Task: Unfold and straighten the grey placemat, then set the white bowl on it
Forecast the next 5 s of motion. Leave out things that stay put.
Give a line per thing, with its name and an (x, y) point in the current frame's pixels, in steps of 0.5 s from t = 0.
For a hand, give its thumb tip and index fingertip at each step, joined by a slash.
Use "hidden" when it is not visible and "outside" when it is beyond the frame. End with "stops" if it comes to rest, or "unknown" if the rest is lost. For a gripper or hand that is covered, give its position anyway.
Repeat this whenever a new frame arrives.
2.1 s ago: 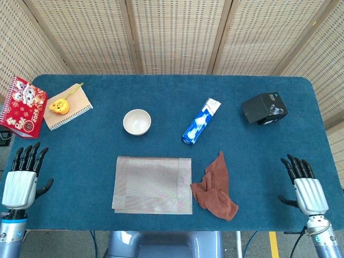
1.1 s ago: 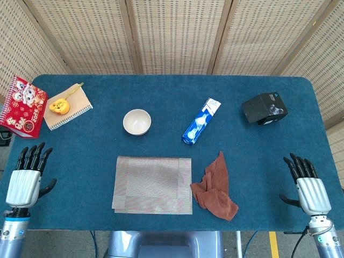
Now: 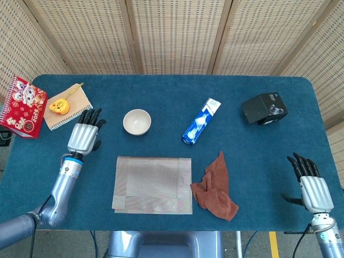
white bowl: (137, 122) (137, 122) (137, 122) (139, 121) (109, 120) (99, 130) (92, 134) stops
left robot hand: (100, 141)/(105, 121) (120, 138)/(126, 121) (134, 132)/(139, 123) (131, 131)/(135, 123) (101, 130)/(105, 123) (90, 137)/(94, 127) (87, 146)/(93, 128) (87, 162)/(96, 137) (93, 190)/(103, 170) (104, 206)/(113, 194) (106, 210)/(115, 199)
right robot hand: (282, 195)/(288, 157) (286, 191)/(293, 154) (290, 189)/(300, 151) (289, 189)/(299, 150) (284, 192)/(291, 153) (278, 196)/(284, 156) (278, 195)/(284, 156) (279, 194)/(286, 156) (280, 193)/(288, 155) stops

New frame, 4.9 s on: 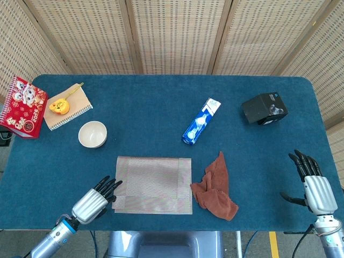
grey placemat: (153, 185) (153, 185) (153, 185) (153, 185) (153, 184) (153, 183) (150, 177) (151, 174) (151, 172) (153, 163) (155, 159)
left robot hand: (106, 210)/(114, 199) (109, 209)/(117, 200) (112, 208)/(119, 200) (112, 207)/(117, 200) (114, 202)/(118, 195) (114, 171)/(119, 162) (114, 137)/(117, 129) (118, 123)/(121, 113) (121, 114)/(122, 104) (120, 111)/(121, 97) (112, 123)/(114, 91)
right robot hand: (281, 193)/(289, 154) (281, 193)/(290, 154) (281, 193)/(290, 154) (281, 193)/(290, 155) (282, 194)/(290, 155) (285, 192)/(294, 153) (288, 189)/(298, 151) (290, 187)/(301, 150) (290, 187)/(301, 149) (290, 187)/(300, 150) (287, 189)/(297, 151)

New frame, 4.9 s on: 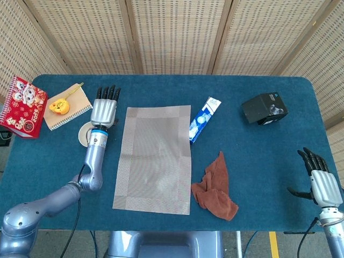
reddish-brown cloth: (215, 191) (215, 191) (215, 191) (215, 191) (215, 191) (215, 191) (215, 191) (216, 192) (217, 180) (225, 153) (234, 152)
left robot hand: (117, 120)/(119, 89) (93, 135)/(95, 101) (58, 166)/(54, 131) (44, 187)/(38, 153) stops
right robot hand: (288, 188)/(298, 150) (284, 191)/(292, 153) (278, 196)/(282, 158) (266, 201)/(266, 163) (228, 209)/(221, 174) (212, 212)/(203, 180) (214, 210)/(209, 184) (217, 206)/(213, 188) (221, 190)/(218, 173) (230, 159)/(229, 140) (239, 151)/(238, 123)

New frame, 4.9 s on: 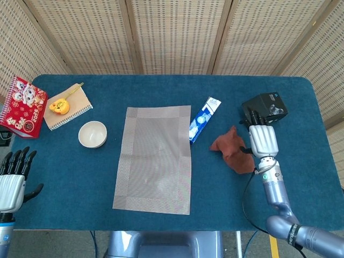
right robot hand: (241, 148)/(240, 122) (233, 162)/(230, 129) (199, 203)/(183, 170) (193, 211)/(178, 179) (190, 215)/(176, 185) (193, 214)/(179, 183) (192, 213)/(178, 182) (185, 209)/(174, 180) (184, 208)/(174, 186) (182, 209)/(173, 191) (181, 208)/(172, 195)

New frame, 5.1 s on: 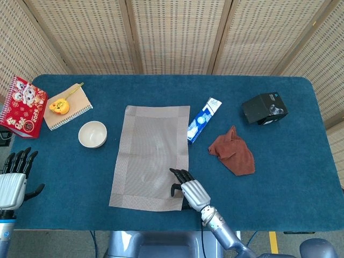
grey placemat: (152, 159) (153, 158) (157, 158) (167, 160) (184, 162) (198, 157) (198, 155) stops
blue and white carton: (201, 121) (201, 121) (202, 119) (206, 117) (212, 113) (216, 111) stops
left robot hand: (44, 185)/(38, 152) (44, 185)/(38, 152) (44, 185)/(38, 152) (45, 185)/(39, 152) (46, 186)/(41, 153) (47, 186)/(42, 153) (47, 186)/(42, 153) (47, 186)/(42, 153) (50, 185)/(45, 151) (69, 170)/(71, 139) (102, 160)/(112, 131)
right robot hand: (181, 207)/(173, 196) (182, 206)/(175, 196) (188, 202)/(184, 193) (207, 194)/(203, 185) (234, 180)/(230, 170) (249, 160)/(246, 151) (243, 155)/(241, 143) (255, 161)/(258, 123) (272, 181)/(279, 143) (277, 189)/(285, 150) (278, 189)/(287, 150)

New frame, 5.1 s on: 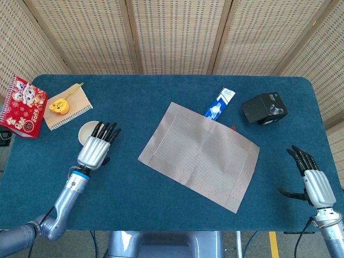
grey placemat: (200, 155) (200, 155) (200, 155) (200, 155) (200, 155) (200, 156) (195, 158) (181, 163) (171, 171) (168, 174) (168, 175)
left robot hand: (109, 159)/(120, 130) (127, 160)/(141, 132) (138, 161)/(152, 135) (142, 160)/(155, 137) (146, 159)/(154, 143) (148, 158)/(154, 148) (142, 159)/(147, 150) (125, 170)/(130, 162) (116, 192)/(122, 183) (112, 205)/(124, 189) (107, 204)/(122, 177)
right robot hand: (278, 189)/(287, 149) (282, 186)/(292, 147) (283, 185)/(293, 146) (282, 185)/(293, 146) (281, 186)/(291, 147) (280, 186)/(289, 148) (279, 188)/(286, 150) (278, 188)/(286, 150) (279, 188)/(286, 150) (277, 189)/(284, 152) (276, 191)/(282, 153)

